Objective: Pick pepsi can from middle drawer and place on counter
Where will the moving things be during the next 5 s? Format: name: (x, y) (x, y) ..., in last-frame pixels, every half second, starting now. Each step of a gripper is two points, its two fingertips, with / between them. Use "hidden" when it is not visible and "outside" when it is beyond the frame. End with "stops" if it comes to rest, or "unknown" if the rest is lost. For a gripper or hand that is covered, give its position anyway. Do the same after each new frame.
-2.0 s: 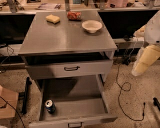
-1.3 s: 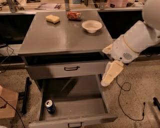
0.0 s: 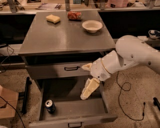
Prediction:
robot gripper: (82, 67)/(82, 98) (78, 77)/(78, 106) (75, 87)/(74, 113) (74, 90)/(72, 116) (73, 94)/(70, 118) (69, 94)/(68, 119) (61, 95)/(62, 121) (55, 94)/(57, 118) (52, 92)/(53, 116) (51, 93)/(51, 115) (49, 95)/(49, 113)

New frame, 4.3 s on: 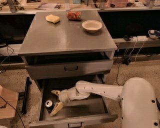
blue pepsi can: (50, 107) (50, 107) (50, 107) (49, 108) (49, 106) (56, 104) (68, 100) (70, 80) (70, 70) (69, 65) (69, 60)
robot gripper: (52, 92)/(52, 115) (50, 94)/(50, 114) (48, 97)/(48, 112) (46, 101)/(46, 112) (46, 100)/(46, 112) (52, 98)/(54, 112) (61, 94)/(65, 110) (61, 72)/(66, 91) (61, 62)/(67, 81) (60, 57)/(66, 76) (60, 53)/(65, 71)

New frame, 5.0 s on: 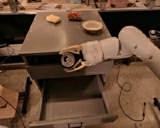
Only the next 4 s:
blue pepsi can: (69, 60) (70, 45) (71, 35) (71, 31) (73, 33) (76, 35) (78, 34) (79, 34) (79, 37)
robot gripper: (60, 53)/(65, 71) (63, 37)/(69, 54) (65, 27)/(71, 44) (65, 24)/(71, 40) (67, 27)/(73, 42) (70, 29)/(76, 43) (72, 29)/(77, 42) (73, 27)/(78, 43) (73, 27)/(80, 48)

